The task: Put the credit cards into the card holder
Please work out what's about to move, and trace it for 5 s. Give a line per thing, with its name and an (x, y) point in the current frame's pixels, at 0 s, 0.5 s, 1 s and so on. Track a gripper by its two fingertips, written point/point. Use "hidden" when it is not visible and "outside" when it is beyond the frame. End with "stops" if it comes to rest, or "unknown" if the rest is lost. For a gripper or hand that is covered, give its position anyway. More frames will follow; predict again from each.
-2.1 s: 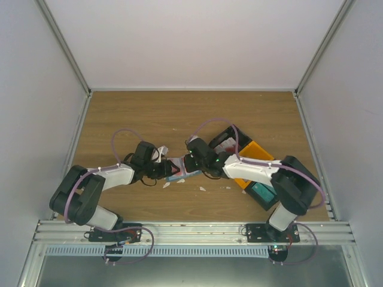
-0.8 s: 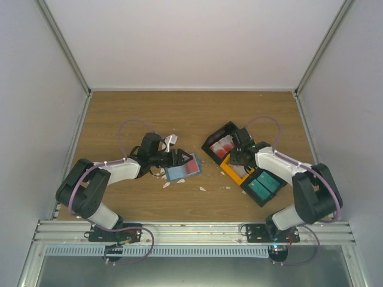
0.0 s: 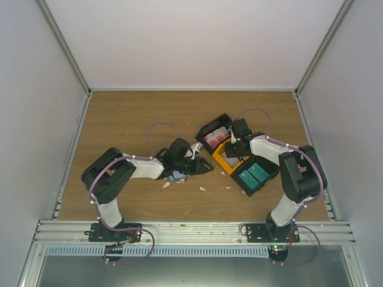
row of black and yellow bins: (237, 154) (238, 154) (238, 154) (239, 154) (239, 154) (239, 154) (239, 154) (240, 154) (240, 154) (243, 153) (245, 152)
white credit card with black stripe: (230, 159) (230, 159) (230, 159) (232, 159) (232, 159) (232, 159) (232, 159) (232, 159) (233, 159) (236, 157) (238, 157)
robot's left gripper: (207, 169)/(213, 168) (216, 163)/(220, 162) (217, 163)/(219, 163) (217, 166)/(219, 165) (217, 165)/(220, 165) (217, 165)/(220, 165) (217, 165)/(220, 165) (217, 163)/(221, 162) stops
robot's right gripper: (227, 152)/(235, 151) (224, 153)/(231, 152) (223, 153)/(230, 152) (226, 157)/(234, 155) (223, 154)/(230, 152) (219, 159)/(225, 157) (229, 156)/(238, 154) (225, 158)/(235, 156) (223, 155)/(230, 153) (225, 154)/(232, 152) (236, 148)/(241, 147)

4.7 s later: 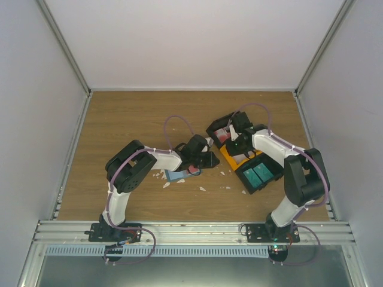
robot's left gripper: (216, 162)/(219, 162) (218, 159)/(223, 158) (221, 154)/(227, 153) stops
robot's right gripper: (230, 151)/(235, 150) (237, 149)/(245, 147) (235, 153)/(245, 149) (231, 154)/(239, 152) (231, 151)/(238, 149) (227, 157)/(233, 156) (231, 156)/(233, 155) (228, 156)/(233, 155) (225, 160)/(232, 157) (226, 157)/(232, 155) (227, 156)/(232, 155)

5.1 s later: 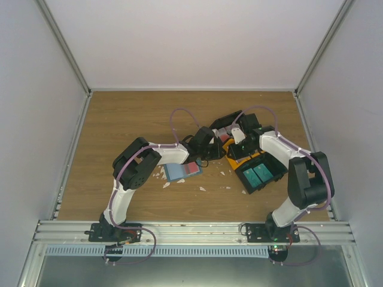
white credit card with black stripe: (239, 156) (239, 156) (239, 156) (237, 153) (242, 143) (246, 137) (246, 137) (247, 136) (247, 136) (249, 137) (258, 137)
white credit card with red pattern: hidden hidden hidden (236, 152) (241, 143) (244, 137) (241, 137) (241, 135) (240, 135) (241, 136) (241, 138)
robot's left gripper: (222, 154)/(226, 153) (222, 154)/(226, 153) (222, 154)/(226, 153) (222, 154)/(226, 153) (223, 150)/(233, 150) (235, 145)/(244, 144) (240, 144)/(242, 143) (241, 140)/(241, 140) (240, 140)/(241, 140) (240, 141)/(241, 141) (242, 143)/(242, 143)
robot's right gripper: (228, 156)/(232, 155) (227, 157)/(233, 155) (229, 156)/(232, 155) (235, 153)/(236, 152) (243, 146)/(244, 146) (245, 137)/(245, 137) (243, 137)/(243, 137) (243, 133)/(245, 134) (252, 134)/(252, 134) (253, 135)/(253, 135) (262, 136)/(262, 137)

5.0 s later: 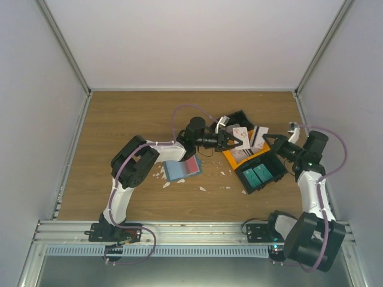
white credit card with black stripe: (259, 137) (268, 136) (268, 138) (253, 140) (204, 159) (192, 162) (185, 164) (181, 166) stops
white credit card with red pattern: (241, 138) (237, 141) (239, 148) (240, 154) hidden hidden hidden hidden (240, 154) stops
robot's left gripper: (241, 143)/(242, 143) (238, 147)/(238, 146) (237, 152)/(240, 151) (223, 153)/(232, 152) (182, 158)/(188, 156) (168, 168)/(173, 167) (166, 171)/(171, 170) (167, 171)/(170, 170) (167, 171)/(171, 170) (168, 171)/(171, 170) (164, 171)/(173, 169)
robot's right gripper: (264, 136)/(264, 136) (273, 134)/(273, 134) (273, 136)/(273, 136) (257, 138)/(257, 138) (207, 154)/(207, 154) (188, 157)/(188, 157) (187, 160)/(187, 160) (185, 164)/(185, 164) (181, 165)/(181, 165) (179, 166)/(179, 166) (179, 157)/(188, 157)

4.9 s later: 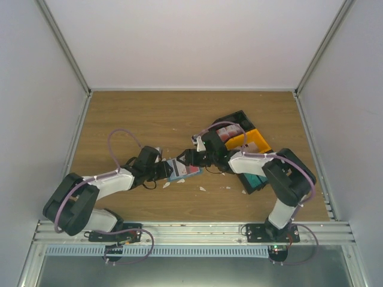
row of black and yellow bins: (247, 151) (246, 150) (243, 146) (240, 142) (238, 139) stops
white credit card with red pattern: (240, 154) hidden hidden hidden (232, 142) stops
teal credit card: (253, 178) (252, 177) (248, 173) (245, 168) (242, 166) stops
robot's left gripper: (165, 171)/(173, 169) (163, 164)/(174, 162) (164, 165)/(174, 163) (167, 165)/(177, 163) (184, 170)/(192, 170) (214, 170)/(220, 170) (227, 172)/(230, 172) (226, 173)/(230, 173) (230, 172)/(232, 172) stops
robot's right gripper: (177, 159)/(186, 160) (218, 145)/(233, 148) (254, 164)/(266, 169) (248, 158)/(261, 162) (242, 156)/(254, 158) (237, 159)/(247, 161) (235, 157)/(241, 158) (238, 160)/(246, 162) (237, 158)/(242, 159) (231, 161)/(236, 162) (230, 161)/(236, 162)

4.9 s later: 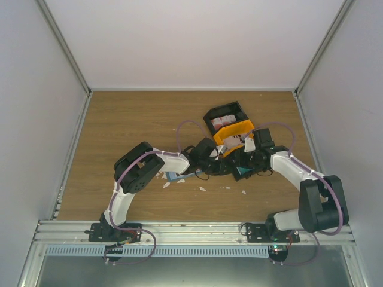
teal credit card: (242, 166) (242, 166) (242, 166) (242, 166) (240, 165) (231, 159) (221, 154) (209, 150) (201, 154) (197, 156) (187, 156)
robot's left gripper: (230, 172)/(233, 172) (229, 173)/(232, 173) (228, 173)/(231, 173) (228, 173)/(231, 173) (227, 174)/(230, 174) (226, 170)/(231, 170) (217, 159)/(225, 160) (187, 149)/(198, 152) (185, 155)/(191, 158) (189, 159)/(190, 160) (185, 159)/(185, 159)
robot's right gripper: (230, 161)/(235, 162) (228, 164)/(235, 164) (228, 162)/(235, 162) (231, 161)/(235, 161) (235, 160)/(235, 160) (238, 153)/(238, 153) (238, 142)/(238, 142) (213, 143)/(213, 143) (200, 148)/(200, 148) (200, 149)/(200, 149) (199, 152)/(203, 150)

